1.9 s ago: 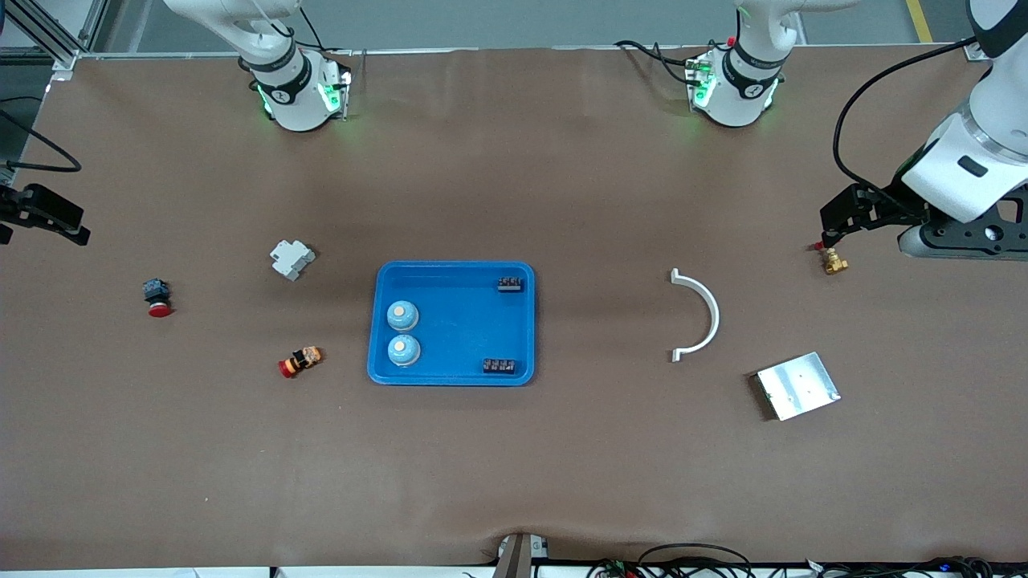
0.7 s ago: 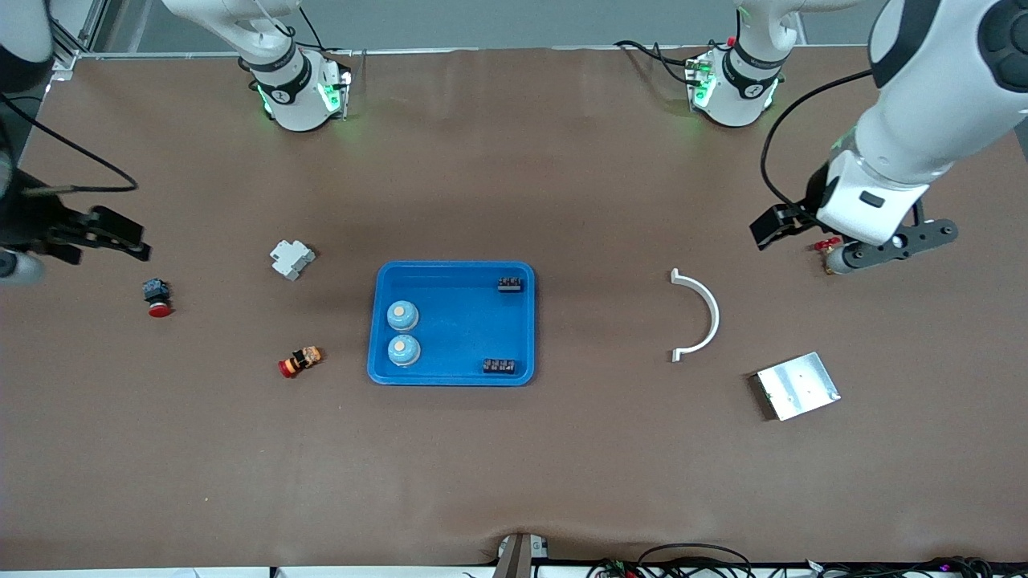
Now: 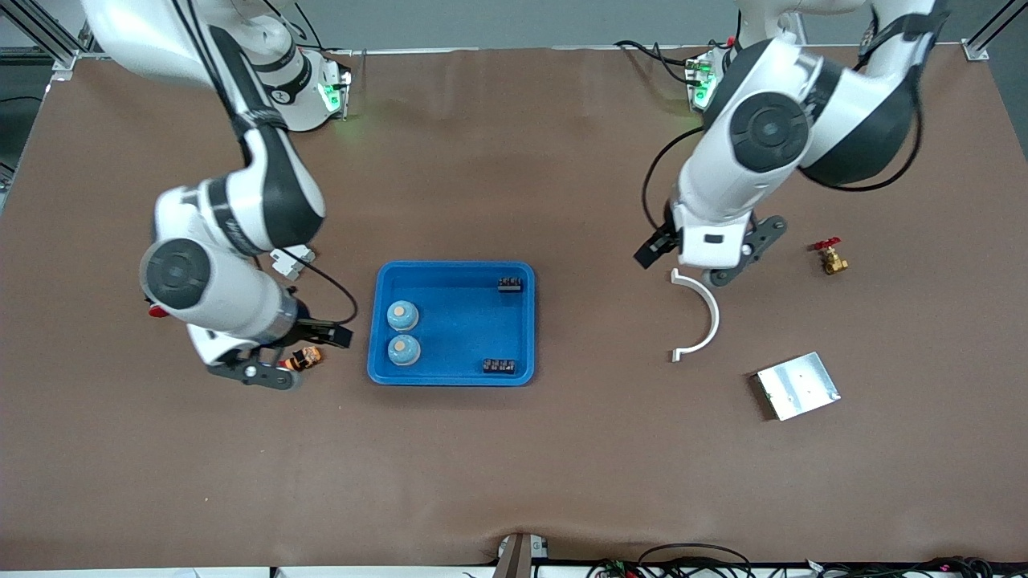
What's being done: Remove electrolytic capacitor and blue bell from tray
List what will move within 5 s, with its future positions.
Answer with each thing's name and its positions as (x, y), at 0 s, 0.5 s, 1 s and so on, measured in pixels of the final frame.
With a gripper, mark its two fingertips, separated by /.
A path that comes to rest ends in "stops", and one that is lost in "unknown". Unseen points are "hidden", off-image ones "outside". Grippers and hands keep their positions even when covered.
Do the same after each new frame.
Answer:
blue bell: (402, 315) (402, 315) (402, 315) (402, 315) (402, 315) (402, 315) (402, 315) (402, 315) (377, 319) (302, 332) (233, 339)
robot's left gripper: (649, 257)/(689, 222) (589, 276)/(611, 233) (563, 282)/(572, 237) (545, 286)/(547, 242) (529, 295)/(529, 254) (518, 308)/(518, 268) (511, 313)/(511, 274) stops
robot's right gripper: (292, 331)/(341, 342) (360, 320)/(402, 335) (384, 306)/(420, 328) (383, 301)/(417, 324) (388, 302)/(421, 325) (390, 301)/(422, 324) (396, 306)/(421, 323) (402, 310)/(424, 326) (400, 310)/(423, 326) (318, 327)/(347, 333) (215, 336)/(243, 333)

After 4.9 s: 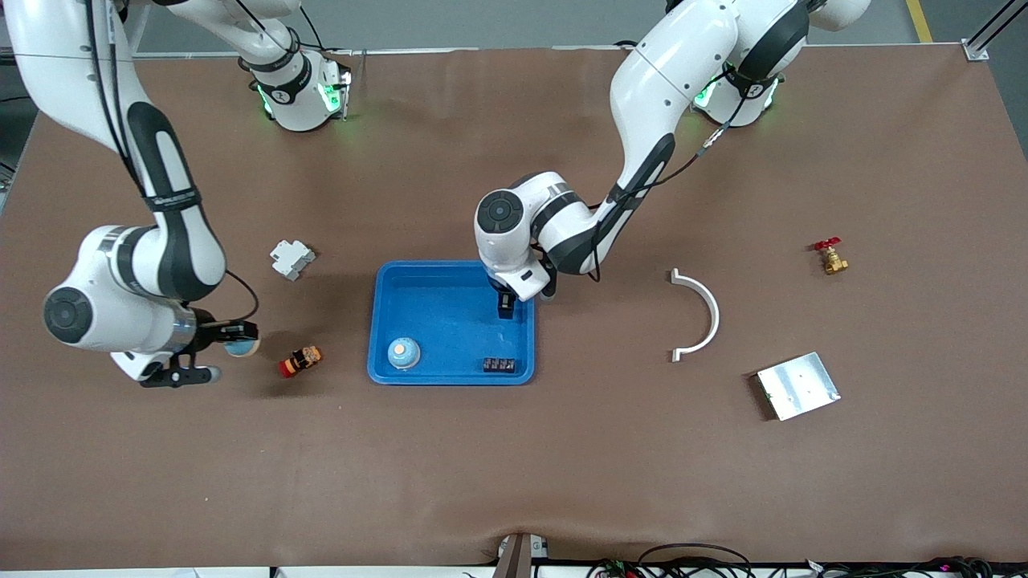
blue bell: (241, 342) (200, 326) (186, 319) (193, 322) hidden hidden (196, 324) stops
robot's left gripper: (507, 311)/(510, 276) (508, 302)/(510, 288) (509, 309)/(514, 296) (507, 314)/(517, 303) (539, 325)/(554, 319) (565, 315)/(582, 316) (610, 317)/(626, 320) (632, 315)/(647, 320) (658, 320)/(673, 324) (669, 325)/(685, 327) (671, 321)/(686, 323)
robot's right gripper: (227, 337)/(255, 335) (175, 326)/(205, 322) (168, 314)/(197, 310) (167, 317)/(202, 312) (172, 339)/(217, 332) (252, 348)/(296, 352) (332, 342)/(372, 360) (377, 340)/(416, 357) (386, 339)/(424, 354) (387, 345)/(425, 360) (394, 349)/(419, 359)

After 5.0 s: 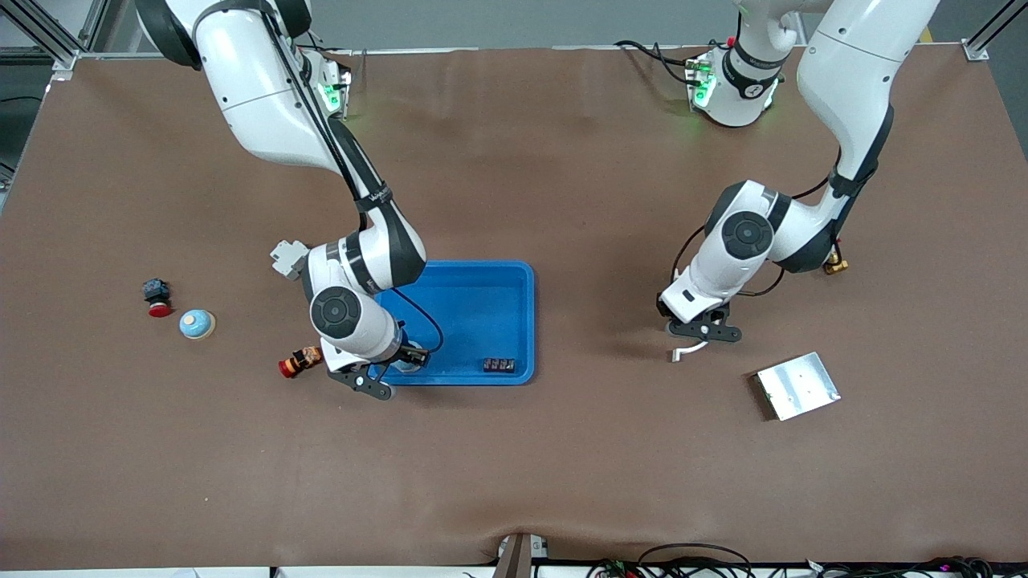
blue bell: (405, 355) (387, 353) (279, 370) (222, 379) (231, 380) (241, 380) stops
robot's left gripper: (672, 321)/(688, 323) (677, 319)/(693, 321) (677, 323)/(693, 324) (669, 327)/(709, 326) (662, 329)/(703, 326) (655, 340)/(695, 331) (627, 345)/(663, 322) (595, 373)/(613, 334) (579, 388)/(585, 344) (557, 378)/(564, 334) (524, 382)/(529, 339)
robot's right gripper: (394, 350)/(419, 360) (373, 348)/(401, 357) (226, 377)/(257, 373) (210, 379)/(239, 375) (211, 379)/(247, 375) (163, 383)/(212, 377) (82, 348)/(140, 341) (39, 267)/(108, 264) (14, 274)/(82, 274) (6, 236)/(76, 235) outside/(66, 232)

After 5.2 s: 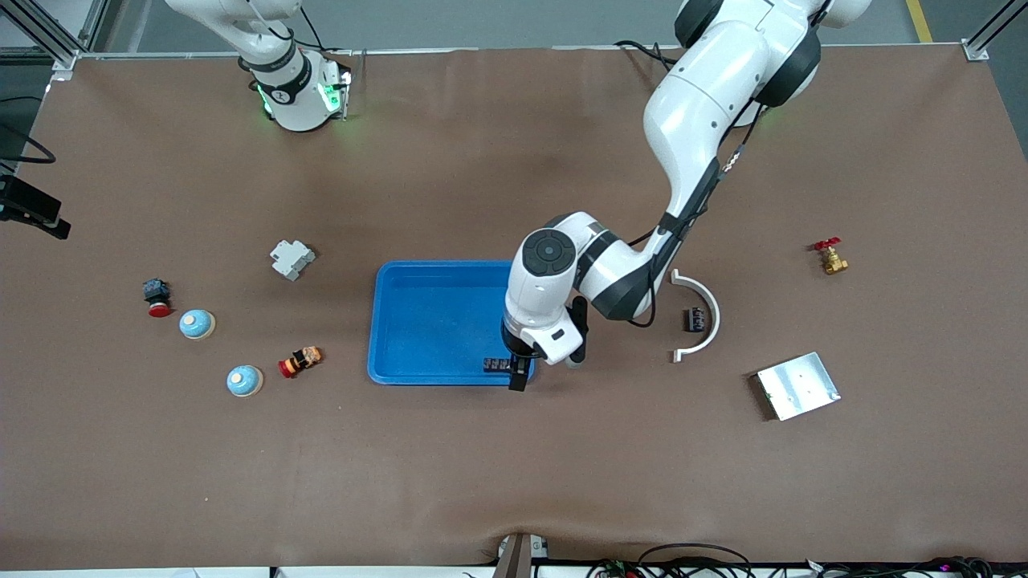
black electrolytic capacitor: (500, 366) (500, 366) (500, 366) (500, 366) (500, 366) (500, 361) (496, 344) hidden hidden (734, 313) (728, 302)
robot's left gripper: (514, 384)/(518, 343) (507, 391)/(509, 351) (502, 384)/(505, 346) (499, 381)/(499, 355) (498, 373)/(498, 361) (501, 370)/(502, 358) (502, 344)/(508, 331) (553, 330)/(566, 322) (652, 325)/(668, 323) (736, 325)/(753, 326) (735, 315)/(750, 317)

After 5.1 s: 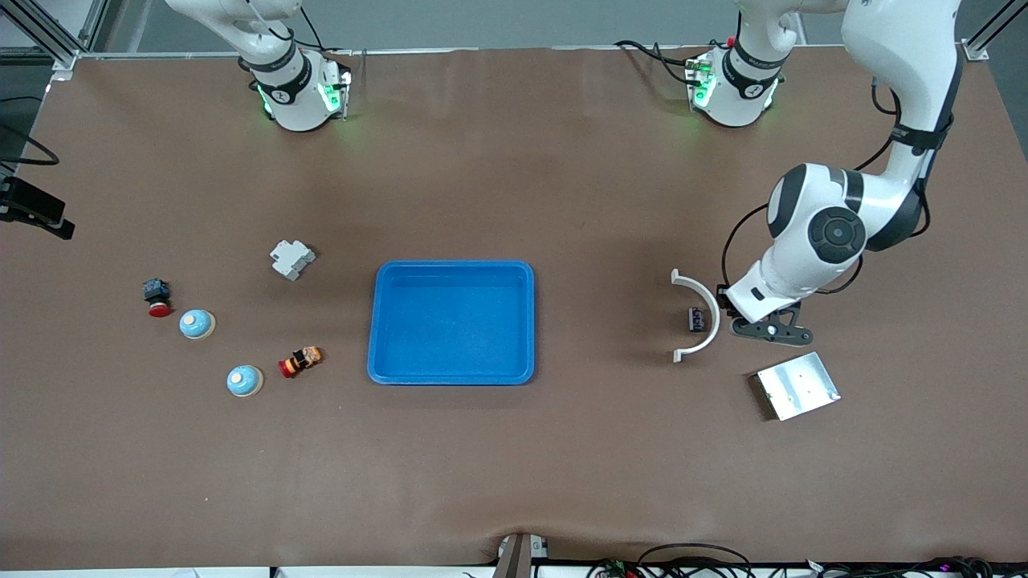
black electrolytic capacitor: (726, 299) (726, 300) (729, 306) (733, 311) (734, 316) hidden (748, 321) stops
robot's left gripper: (730, 312)/(745, 315) (723, 310)/(738, 313) (729, 316)/(743, 318) (740, 321)/(754, 323) (733, 326)/(761, 331) (719, 337)/(763, 341) (739, 346)/(792, 346) (790, 338)/(845, 334) (835, 296)/(897, 291) (834, 282)/(898, 283) (841, 238)/(910, 241)

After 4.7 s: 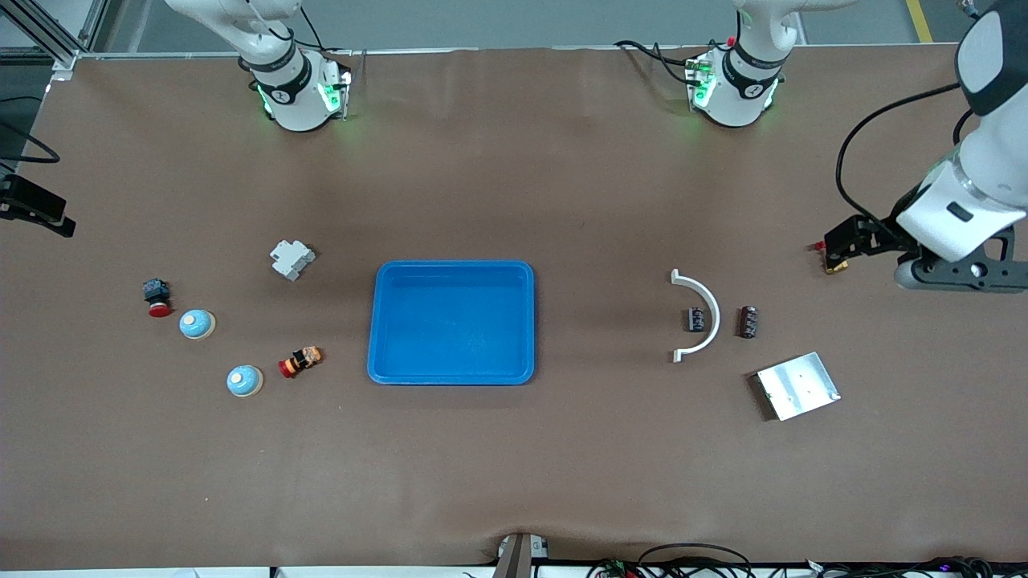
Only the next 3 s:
robot's left gripper: (831, 266)/(897, 268) (844, 228)/(913, 231) (846, 219)/(914, 223) (862, 214)/(932, 218) (861, 216)/(931, 219) (860, 219)/(930, 222) (856, 225)/(928, 228)

